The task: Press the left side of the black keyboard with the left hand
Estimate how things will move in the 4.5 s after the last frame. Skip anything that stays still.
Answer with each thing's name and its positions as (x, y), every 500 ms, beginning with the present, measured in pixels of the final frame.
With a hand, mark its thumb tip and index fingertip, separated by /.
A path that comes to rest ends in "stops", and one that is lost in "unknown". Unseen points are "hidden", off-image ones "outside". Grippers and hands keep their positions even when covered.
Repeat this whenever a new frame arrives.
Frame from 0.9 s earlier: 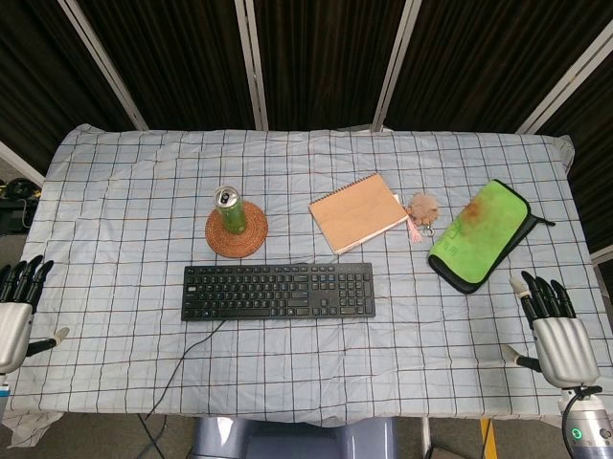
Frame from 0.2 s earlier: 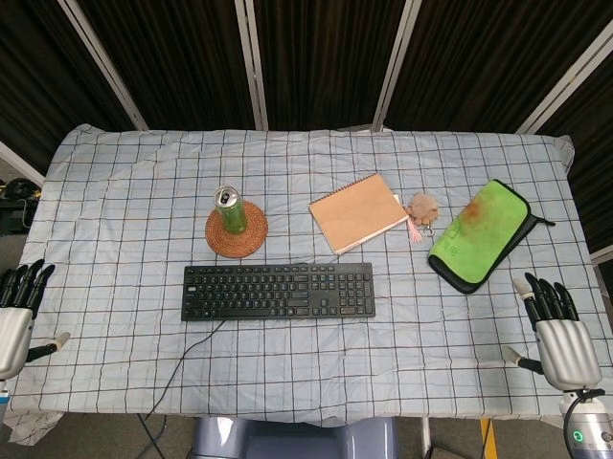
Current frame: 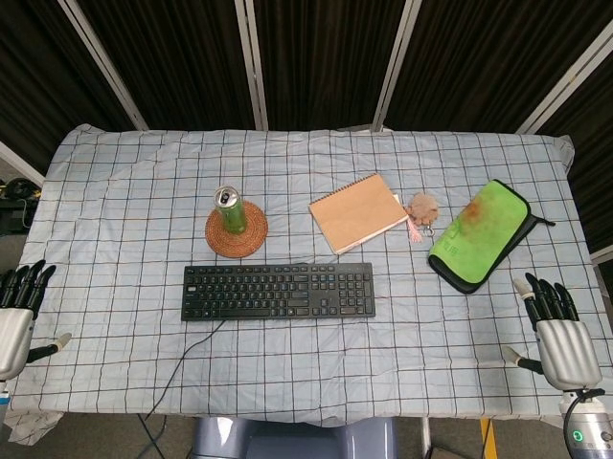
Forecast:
left hand: (69, 336)/(54, 267) (79, 324)/(75, 266) (141, 303)/(163, 261) (182, 313)/(207, 277) (202, 319)/(226, 286) (212, 319)/(235, 288) (213, 319)/(235, 291) (206, 320)/(226, 288) (170, 325)/(184, 270) (149, 328)/(159, 259)

